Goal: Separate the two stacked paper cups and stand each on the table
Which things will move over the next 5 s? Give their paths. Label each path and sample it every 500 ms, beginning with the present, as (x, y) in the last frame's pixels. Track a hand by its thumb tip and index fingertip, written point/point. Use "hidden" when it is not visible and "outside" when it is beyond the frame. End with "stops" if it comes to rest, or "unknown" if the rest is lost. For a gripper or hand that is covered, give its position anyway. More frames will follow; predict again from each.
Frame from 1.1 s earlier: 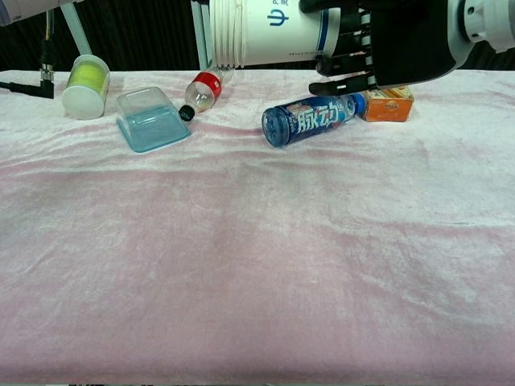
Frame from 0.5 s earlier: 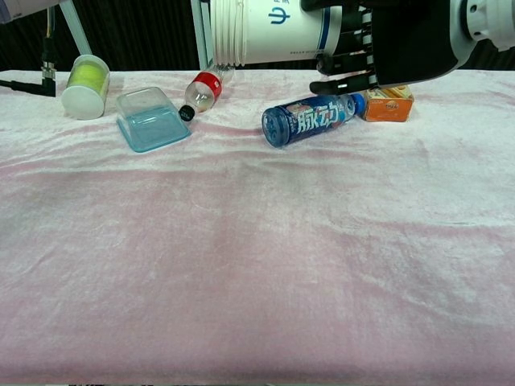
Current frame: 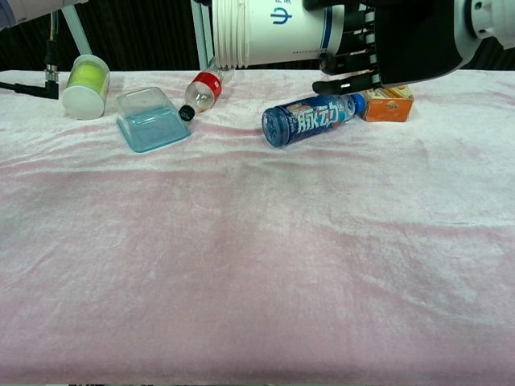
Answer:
single white paper cup: (294, 23) (296, 24) (313, 28) (355, 39) (393, 60) (406, 96) (413, 131) (411, 144) (414, 148) (417, 151) (431, 141)
stack of white paper cups: (274, 23) (257, 24) (224, 24) (175, 36) (94, 84) (24, 125) (2, 167) (12, 165) (2, 174) (0, 194) (0, 195)
left robot hand: outside outside (173, 9)/(191, 4) (126, 16)/(149, 11) (53, 55)/(77, 45) (0, 95)/(8, 88) (0, 137)/(0, 138) (0, 138)/(0, 133) (0, 145)/(10, 145) (0, 149)/(16, 149) (4, 126)/(36, 99)
right robot hand: (304, 4)/(316, 24) (309, 5)/(321, 25) (328, 12)/(339, 30) (370, 23)/(378, 38) (409, 48)/(412, 50) (422, 95)/(414, 72) (423, 142)/(403, 110) (422, 154)/(401, 123) (424, 156)/(403, 126) (427, 160)/(406, 130) (441, 151)/(421, 121)

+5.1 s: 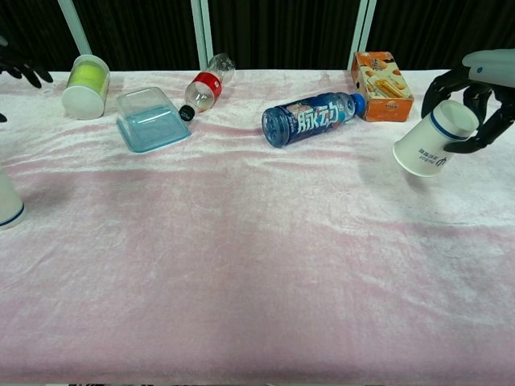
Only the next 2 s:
single white paper cup: (435, 138) (445, 169) (447, 183) stops
left robot hand: (6, 120)/(40, 87) (0, 92)/(11, 70) (0, 83)/(10, 58) (0, 80)/(11, 55) outside
right robot hand: (444, 148)/(424, 118) (457, 179)/(432, 149) (468, 194)/(431, 152) (482, 199)/(430, 137) outside

